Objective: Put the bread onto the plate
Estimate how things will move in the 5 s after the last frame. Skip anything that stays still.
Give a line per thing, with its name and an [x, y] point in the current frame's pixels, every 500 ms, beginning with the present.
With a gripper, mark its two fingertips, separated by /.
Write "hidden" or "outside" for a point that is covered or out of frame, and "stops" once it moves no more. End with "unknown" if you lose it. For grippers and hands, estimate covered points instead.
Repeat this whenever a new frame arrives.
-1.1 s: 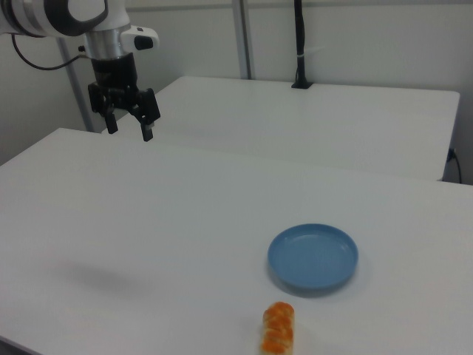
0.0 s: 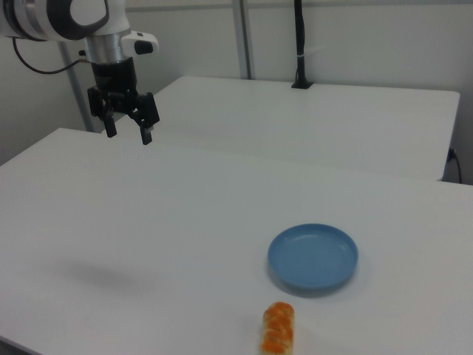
golden bread roll: [277, 331] [277, 331] [277, 331] [277, 332] [277, 332] [280, 315] [285, 273] [291, 241] [296, 245] [302, 248] [302, 248]
gripper: [147, 142]/[115, 136] [196, 176]/[156, 170] [255, 244]/[213, 242] [285, 296]/[241, 296] [289, 320]/[255, 320] [283, 326]/[273, 326] [294, 272]/[288, 272] [297, 230]/[292, 229] [305, 239]/[298, 238] [315, 219]/[285, 213] [223, 164]/[190, 154]

